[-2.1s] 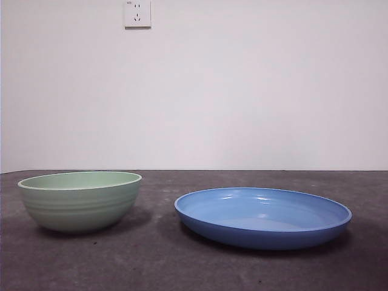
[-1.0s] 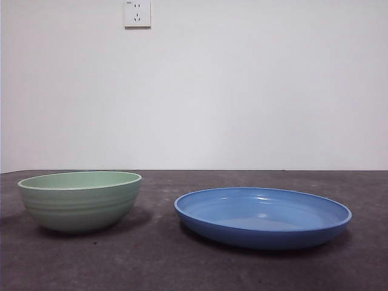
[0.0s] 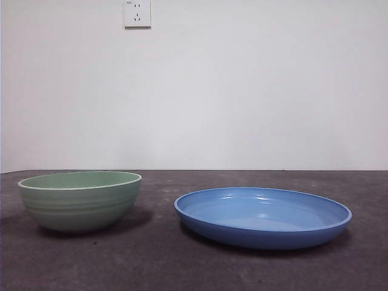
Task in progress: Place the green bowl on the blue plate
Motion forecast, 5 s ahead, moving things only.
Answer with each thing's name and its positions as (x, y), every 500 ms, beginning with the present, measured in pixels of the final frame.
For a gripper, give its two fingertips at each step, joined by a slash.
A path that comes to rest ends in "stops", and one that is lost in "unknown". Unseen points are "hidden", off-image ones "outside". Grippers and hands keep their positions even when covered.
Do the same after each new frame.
green bowl: (79, 201) (79, 201) (79, 201) (79, 201) (79, 201) (79, 201) (79, 201) (82, 191) (92, 159) (190, 130) (255, 177)
left gripper: outside outside outside outside (28, 116)/(85, 82) (15, 188)/(77, 165) (15, 209)/(60, 195) (30, 191)/(40, 189) (42, 146)/(51, 147) (142, 122)/(149, 122) (205, 169)/(212, 170)

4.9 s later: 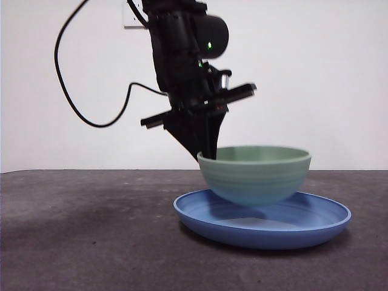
green bowl: (255, 175) (255, 193) (256, 196) stops
left gripper: (205, 167)/(212, 169) (205, 182)/(212, 183) (186, 182)/(239, 175) (178, 90)/(235, 68) outside outside outside outside outside outside outside
right gripper: outside outside outside outside outside outside outside (329, 47)/(386, 93) (331, 148)/(384, 180) (318, 191)/(363, 211) (314, 202)/(335, 211)

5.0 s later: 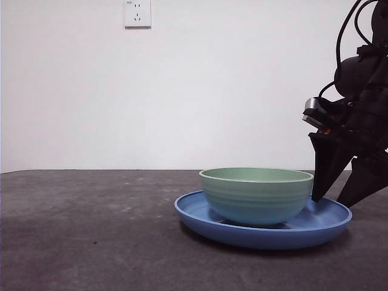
green bowl: (256, 196) (256, 196) (250, 192) (192, 169) (166, 197) stops
blue plate: (263, 218) (263, 218) (258, 215) (194, 188) (166, 221) stops
right gripper: (315, 201)/(335, 211) (311, 209)/(334, 215) (314, 208)/(319, 208) (256, 184)/(262, 184) (231, 209)/(244, 214) (232, 171)/(267, 188) (258, 90)/(303, 109) outside outside outside outside

